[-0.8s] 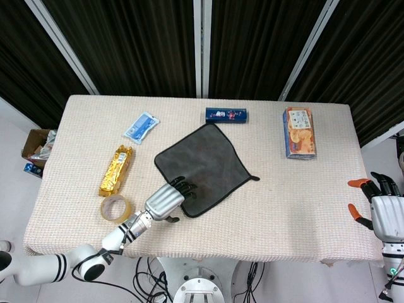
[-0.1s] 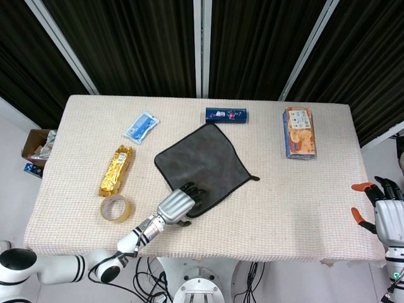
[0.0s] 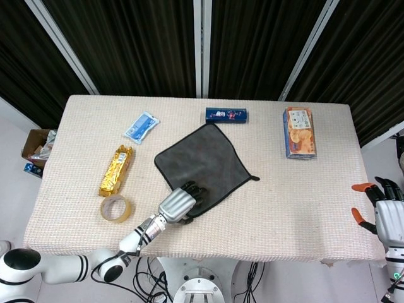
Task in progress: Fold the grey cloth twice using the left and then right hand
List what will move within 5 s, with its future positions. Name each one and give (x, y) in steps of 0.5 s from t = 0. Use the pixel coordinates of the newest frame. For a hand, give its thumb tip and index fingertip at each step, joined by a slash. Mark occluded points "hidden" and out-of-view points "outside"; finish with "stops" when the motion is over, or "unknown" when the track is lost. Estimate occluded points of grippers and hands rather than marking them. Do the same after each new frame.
grey and green cloth: (202, 170) (202, 170) (199, 178) (198, 181) (201, 180) (203, 177) (205, 174) stops
left robot hand: (192, 220)/(202, 201) (193, 213)/(200, 202) (187, 222)/(192, 213) (189, 213)/(194, 204) (196, 177)/(201, 170) (205, 154)/(209, 147) (212, 145)/(217, 138) (218, 146)/(222, 140) (213, 143)/(223, 126) (176, 153)/(185, 127) (141, 169)/(150, 136)
right robot hand: (353, 208)/(352, 187) (353, 209)/(351, 187) (349, 208)/(348, 187) (350, 208)/(348, 187) (354, 210)/(353, 188) (361, 211)/(361, 189) (367, 211)/(367, 189) (369, 211)/(370, 189) (364, 211)/(364, 190) (313, 210)/(312, 191) (263, 207)/(261, 193)

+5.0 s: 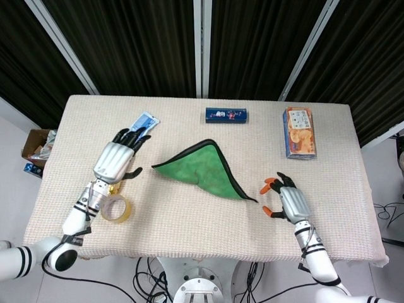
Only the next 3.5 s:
grey and green cloth: (205, 172) (205, 172) (205, 170) (225, 175) (220, 174) (215, 173) (212, 173) (210, 173)
left robot hand: (141, 169)/(150, 136) (135, 176)/(142, 143) (133, 177)/(139, 143) (134, 178)/(141, 145) (130, 176)/(136, 142) (121, 177)/(125, 143) (115, 179)/(118, 145) (98, 178)/(99, 144)
right robot hand: (263, 207)/(261, 193) (245, 201)/(244, 191) (249, 195)/(249, 190) (276, 196)/(277, 191) (255, 185)/(254, 179) (211, 177)/(208, 171) (186, 175)/(183, 168) (209, 172)/(198, 137)
human hand: outside outside outside (15, 142)/(21, 150) (27, 129)/(29, 134) outside outside outside

